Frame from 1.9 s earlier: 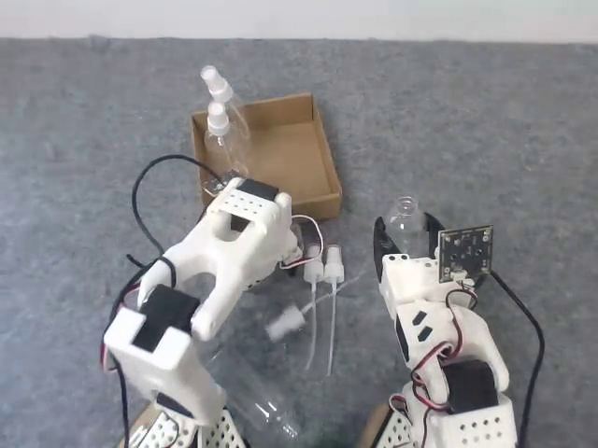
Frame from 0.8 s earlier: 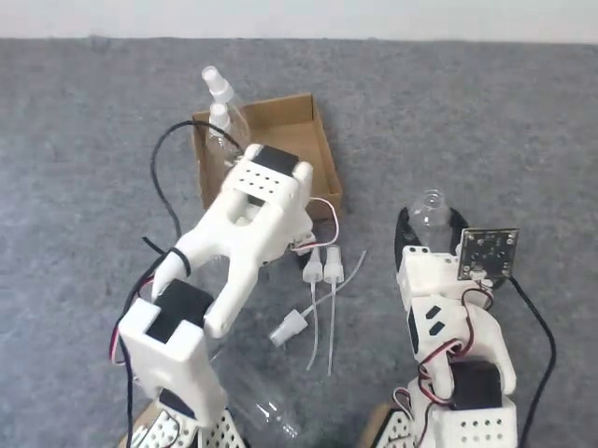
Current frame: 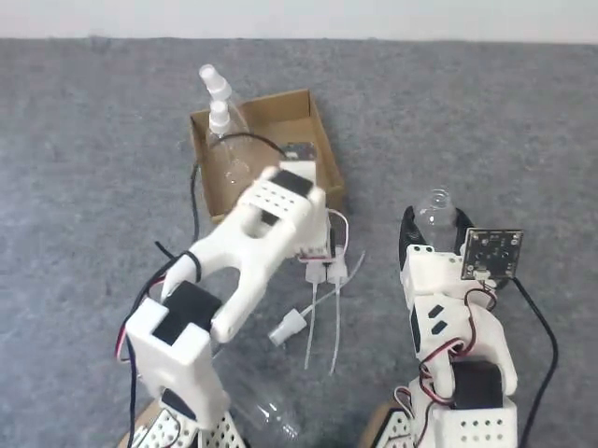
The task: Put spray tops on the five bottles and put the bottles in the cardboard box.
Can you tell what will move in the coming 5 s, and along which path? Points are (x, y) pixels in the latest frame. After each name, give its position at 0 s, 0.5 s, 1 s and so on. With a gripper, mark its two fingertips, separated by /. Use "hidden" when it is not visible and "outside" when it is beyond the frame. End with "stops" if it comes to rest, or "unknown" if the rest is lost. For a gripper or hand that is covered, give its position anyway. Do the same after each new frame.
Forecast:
clear plastic bottle: (435, 231) (435, 231) (435, 231) (434, 232) (425, 232) (402, 238) (377, 249) (363, 255) (353, 259) (342, 263) (337, 263)
white spray top with tube: (314, 292) (309, 295) (309, 305) (308, 307) (301, 281) (283, 260) (257, 227) (238, 212) (222, 203) (206, 194) (205, 192)
left gripper: (295, 259)/(330, 259) (295, 264)/(322, 267) (297, 272)/(322, 275) (297, 272)/(319, 275) (287, 243)/(309, 245) (264, 221)/(284, 217) (235, 199)/(257, 189) (213, 190)/(234, 177) (193, 184)/(212, 171) (173, 178)/(189, 164) (171, 177)/(188, 162)
right gripper: (410, 206)/(457, 208) (410, 206)/(457, 208) (410, 206)/(457, 208) (408, 207)/(455, 208) (397, 208)/(445, 207) (371, 219)/(417, 212) (346, 236)/(389, 221) (333, 245)/(372, 226) (322, 252)/(359, 230) (311, 259)/(346, 234) (306, 259)/(339, 232)

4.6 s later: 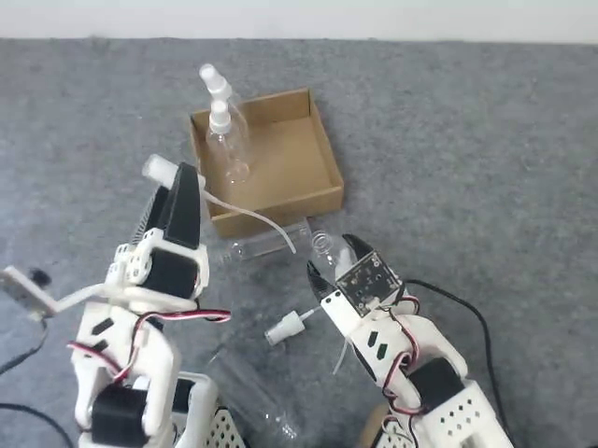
white spray top with tube: (203, 192) (205, 192) (207, 191) (209, 190) (211, 190) (218, 195) (210, 187) (216, 186) (222, 190) (249, 202) (273, 214)
left gripper: (169, 177)/(185, 162) (172, 177)/(188, 162) (175, 176)/(191, 162) (178, 175)/(194, 161) (180, 174)/(197, 161) (187, 178)/(205, 165) (176, 172)/(195, 158) (181, 172)/(200, 158) (188, 175)/(207, 162) (219, 185)/(241, 172) (245, 195)/(270, 184)
right gripper: (309, 260)/(343, 234) (305, 259)/(338, 232) (301, 258)/(334, 229) (296, 257)/(329, 227) stops

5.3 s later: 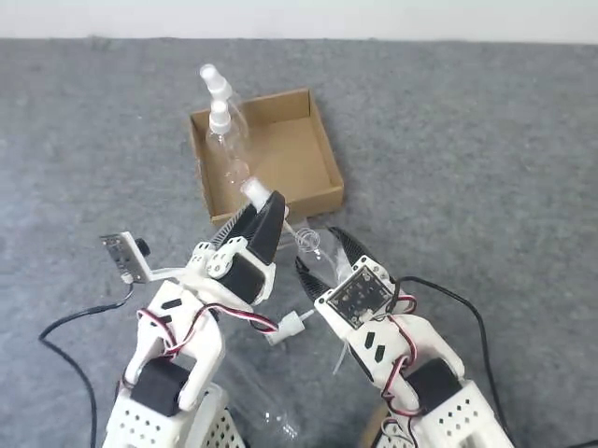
white spray top with tube: (281, 220) (294, 232) (304, 241) (303, 239) (299, 239) (297, 238) (302, 238) (301, 238) (300, 239) stops
left gripper: (254, 201)/(278, 190) (271, 219)/(301, 212) (287, 236)/(321, 232) (294, 245)/(324, 247) (277, 234)/(321, 235) (274, 232)/(291, 231) (288, 239)/(295, 242) (269, 225)/(278, 227) (256, 213)/(265, 214) (259, 209)/(269, 209) (247, 206)/(256, 207)
right gripper: (296, 257)/(329, 227) (295, 258)/(327, 228) (294, 259)/(326, 229) (293, 259)/(325, 229) stops

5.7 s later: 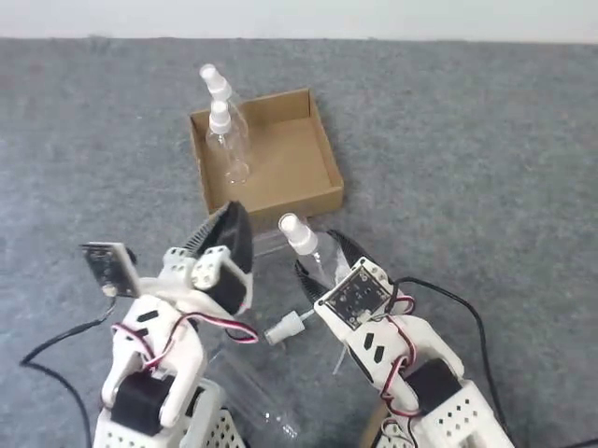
clear plastic bottle: (329, 263) (325, 266) (321, 268) (318, 270) (321, 267) (325, 259) (324, 255) (324, 256) (327, 258) (325, 232) (290, 198)
white spray top with tube: (303, 240) (305, 244) (306, 248) (308, 254) (317, 264) (330, 272) (329, 270) (329, 271) (333, 273) (336, 256) (295, 213)
left gripper: (230, 202)/(239, 203) (248, 204)/(256, 206) (266, 207)/(274, 209) (277, 211)/(285, 214) (285, 222)/(299, 225) (275, 226)/(297, 228) (224, 208)/(246, 205) (166, 217)/(174, 216) (136, 232)/(143, 231) (133, 233)/(140, 232) (120, 235)/(128, 234)
right gripper: (296, 259)/(328, 230) (293, 264)/(323, 232) (289, 269)/(319, 235) (287, 272)/(316, 237) (290, 268)/(319, 236) (295, 262)/(326, 232) (298, 260)/(329, 231) (300, 262)/(332, 233) (304, 265)/(336, 236) (299, 242)/(335, 210) (263, 210)/(298, 175)

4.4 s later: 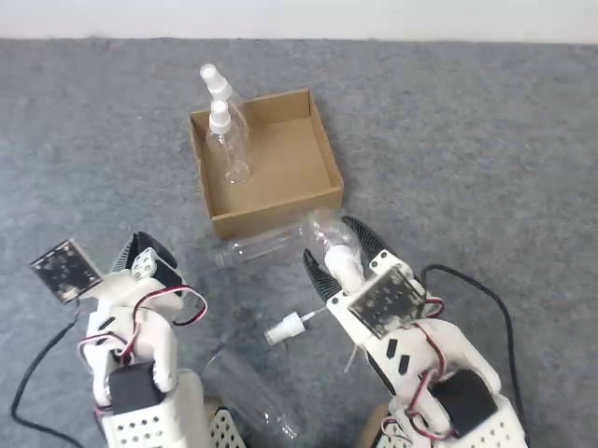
clear plastic bottle: (332, 239) (297, 205) (262, 179) (239, 172) (232, 176) (227, 180) (225, 182) (225, 186) stops
white spray top with tube: (344, 265) (303, 221) (263, 185) (235, 166) (224, 164) (216, 164) (213, 162) (214, 162) stops
left gripper: (136, 232)/(143, 231) (123, 235)/(130, 233) (116, 237)/(124, 235) stops
right gripper: (306, 248)/(342, 217) (270, 216)/(305, 182) (237, 189)/(270, 155) (214, 175)/(247, 147) (207, 183)/(242, 156) (201, 186)/(237, 161) (200, 186)/(236, 163) (205, 195)/(240, 170) (206, 199)/(244, 172) (207, 199)/(248, 173) (225, 204)/(265, 177)

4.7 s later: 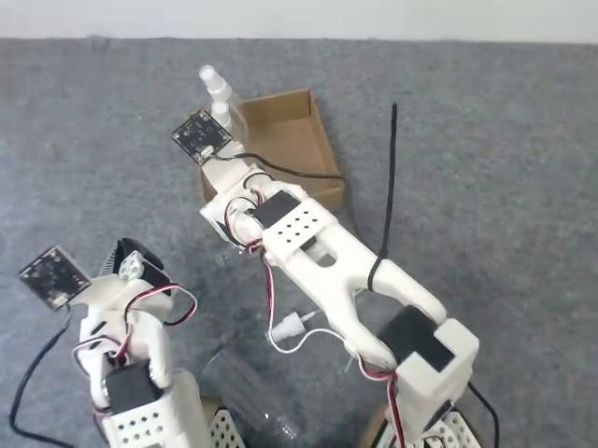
clear plastic bottle: (265, 244) (265, 244) (265, 244) hidden hidden hidden hidden hidden hidden (292, 251) (334, 254)
left gripper: (118, 240)/(125, 238) (118, 240)/(125, 238) (118, 240)/(125, 238) (112, 242)/(119, 240) (108, 244)/(116, 242) stops
right gripper: (207, 199)/(249, 174) (236, 208)/(276, 179) (264, 217)/(303, 184) (281, 255)/(300, 218) (288, 277)/(291, 238) (281, 273)/(276, 234) (275, 264)/(268, 229) (274, 261)/(266, 229) (279, 262)/(272, 232) (299, 266)/(297, 235) (335, 269)/(340, 239)

